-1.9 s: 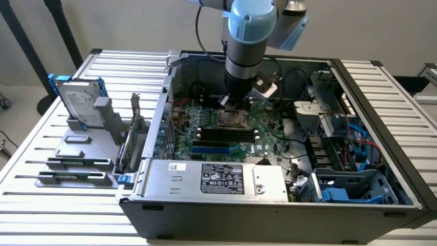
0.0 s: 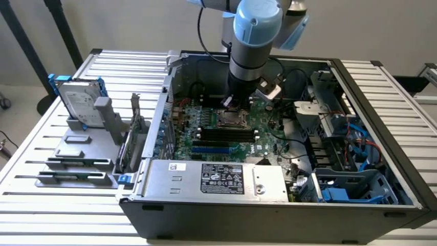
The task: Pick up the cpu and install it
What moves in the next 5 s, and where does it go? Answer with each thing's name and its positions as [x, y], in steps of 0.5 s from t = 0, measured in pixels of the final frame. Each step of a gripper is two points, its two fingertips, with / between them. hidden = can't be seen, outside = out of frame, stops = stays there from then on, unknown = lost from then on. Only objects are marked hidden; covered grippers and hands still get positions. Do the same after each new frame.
gripper: [237, 108]/[237, 108] [237, 108]/[237, 108] [237, 106]/[237, 106] [237, 105]/[237, 105] [235, 105]/[235, 105] [233, 106]/[233, 106] [230, 108]/[231, 107] [227, 109]/[227, 109] [225, 110]/[226, 110] [224, 113]/[224, 112] [223, 114]/[223, 114]

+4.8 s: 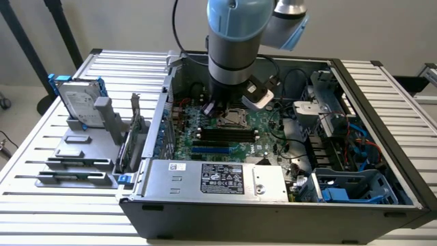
gripper: [223, 114]/[224, 114] [222, 115]/[222, 115] [220, 117]/[221, 117] [219, 119]/[219, 119] [217, 121]/[217, 121] [216, 122]/[216, 122] stops

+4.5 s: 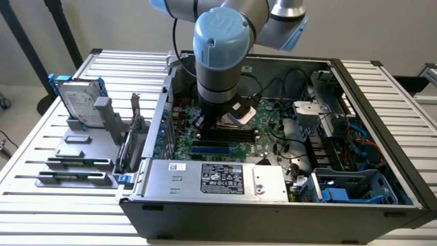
gripper: [215, 124]/[215, 124] [214, 124]/[214, 124] [214, 125]/[214, 125] [214, 125]/[214, 125] [213, 125]/[213, 125] [212, 125]/[212, 125] [211, 124]/[212, 124] [212, 119]/[212, 118] [211, 115]/[211, 114] [210, 113]/[211, 112] [210, 111]/[210, 111]

